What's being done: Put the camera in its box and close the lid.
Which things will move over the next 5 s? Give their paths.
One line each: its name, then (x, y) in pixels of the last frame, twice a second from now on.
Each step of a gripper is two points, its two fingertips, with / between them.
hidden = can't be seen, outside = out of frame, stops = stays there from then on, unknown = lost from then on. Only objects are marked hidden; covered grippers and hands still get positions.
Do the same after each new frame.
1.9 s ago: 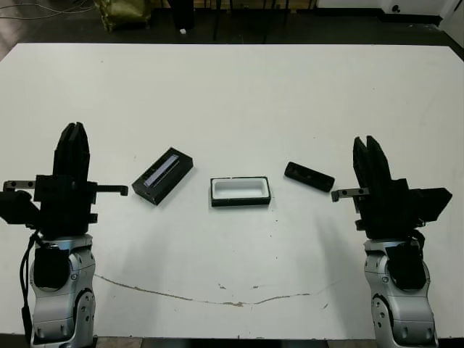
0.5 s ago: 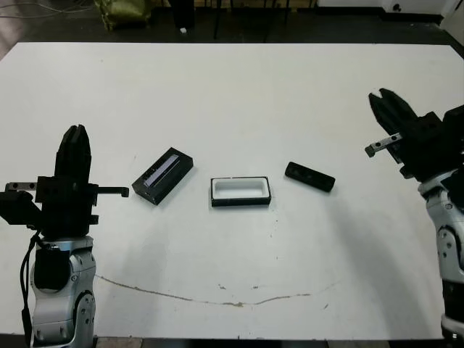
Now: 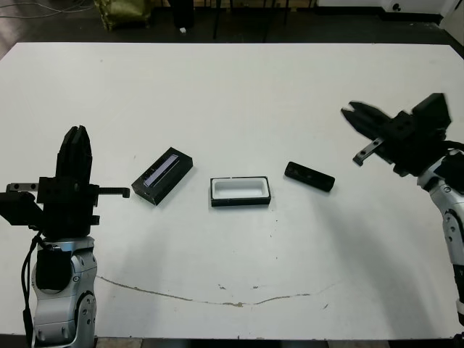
small black camera: (310, 177) (310, 177) (310, 177) (310, 177) (310, 177) (310, 177) (310, 177) (308, 175) (306, 171) (290, 142) (255, 159)
right gripper: (341, 109)/(350, 102) (321, 146)/(343, 118) (310, 167)/(340, 125) (306, 176)/(332, 135) (302, 185)/(324, 144) (304, 186)/(322, 155) (308, 187)/(319, 169) (306, 185)/(315, 170) (304, 180)/(311, 166) (290, 154)/(296, 138) (259, 171)/(259, 153)

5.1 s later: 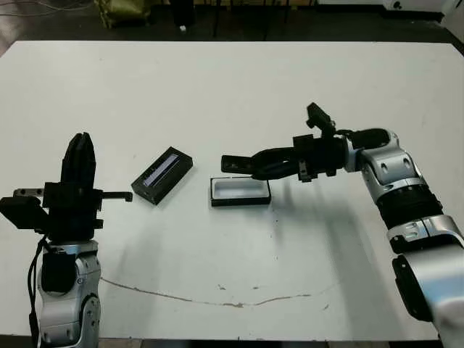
small black camera: (247, 165) (245, 169) (244, 172) (242, 175) (242, 178) (242, 182) (241, 184) (239, 187) stops
right gripper: (252, 177)/(251, 158) (250, 180)/(249, 161) (248, 183)/(248, 163) (247, 186)/(246, 166) (248, 188)/(246, 169) (248, 191)/(246, 172) (247, 193)/(245, 174) (244, 194)/(243, 175) (243, 195)/(242, 176) (240, 197)/(239, 173) (240, 193)/(244, 156)

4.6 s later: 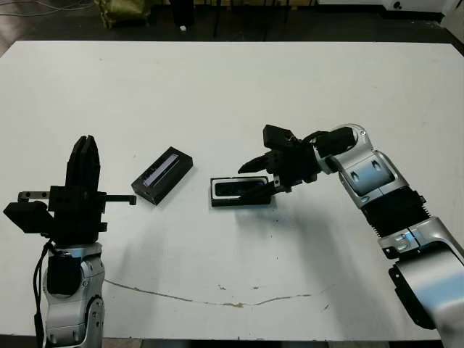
left gripper: (84, 136)/(91, 136) (84, 136)/(91, 136) (84, 136)/(92, 135) (85, 135)/(93, 134) (97, 134)/(111, 138) (112, 132)/(133, 143) (124, 133)/(153, 150) (127, 144)/(162, 162) (128, 152)/(168, 173) (127, 154)/(169, 176) (131, 160)/(173, 182)
right gripper: (239, 198)/(238, 172) (240, 191)/(245, 152) (255, 180)/(267, 135) (325, 148)/(345, 131) (344, 139)/(363, 130) (351, 136)/(367, 130) (356, 134)/(369, 131) (353, 136)/(365, 133) (350, 138)/(362, 135) stops

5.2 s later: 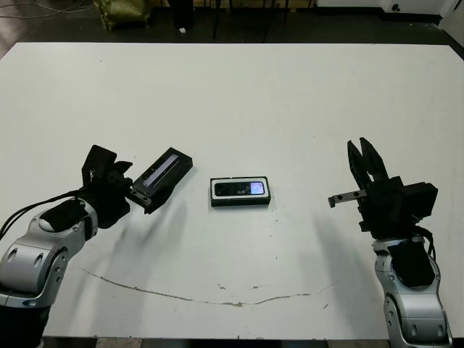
black box lid with label: (162, 175) (162, 175) (162, 175) (160, 172) (161, 170) (171, 140) (191, 139) (201, 162) (209, 171) (217, 181) (227, 183)
left gripper: (133, 163)/(175, 185) (133, 167)/(174, 188) (134, 170)/(173, 192) (135, 174)/(167, 190) (137, 175)/(167, 188) (141, 145)/(173, 165) (161, 138)/(186, 165) (175, 156)/(191, 182) (184, 164)/(198, 191) (193, 173)/(205, 200) (204, 175)/(213, 202)
right gripper: (349, 141)/(361, 138) (349, 141)/(361, 138) (348, 142)/(361, 139) (348, 143)/(360, 139) (349, 143)/(361, 140) (347, 145)/(359, 142) (345, 149)/(357, 145) stops

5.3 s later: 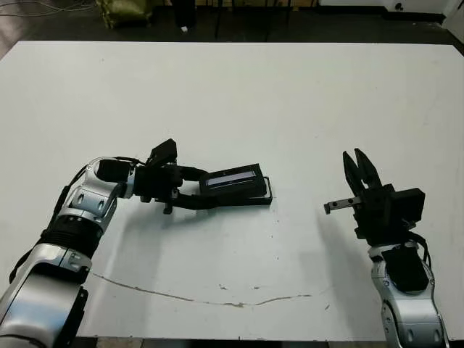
black box lid with label: (233, 183) (240, 185) (244, 186) (245, 188) (247, 190) (243, 190) stops
left gripper: (210, 175)/(219, 202) (217, 175)/(225, 205) (221, 175)/(229, 205) (223, 175)/(230, 205) (224, 175)/(231, 206) (239, 174)/(239, 217) (245, 173)/(241, 224) (243, 169)/(242, 220) (241, 162)/(244, 210) (242, 158)/(244, 208) (224, 128)/(248, 158)

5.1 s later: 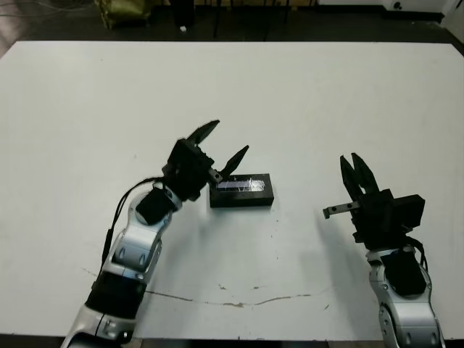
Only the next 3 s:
left gripper: (219, 120)/(249, 146) (241, 154)/(246, 157) (239, 168)/(245, 170) (246, 170)/(253, 173) (246, 174)/(253, 177) (234, 154)/(240, 154) (138, 99)/(144, 100)

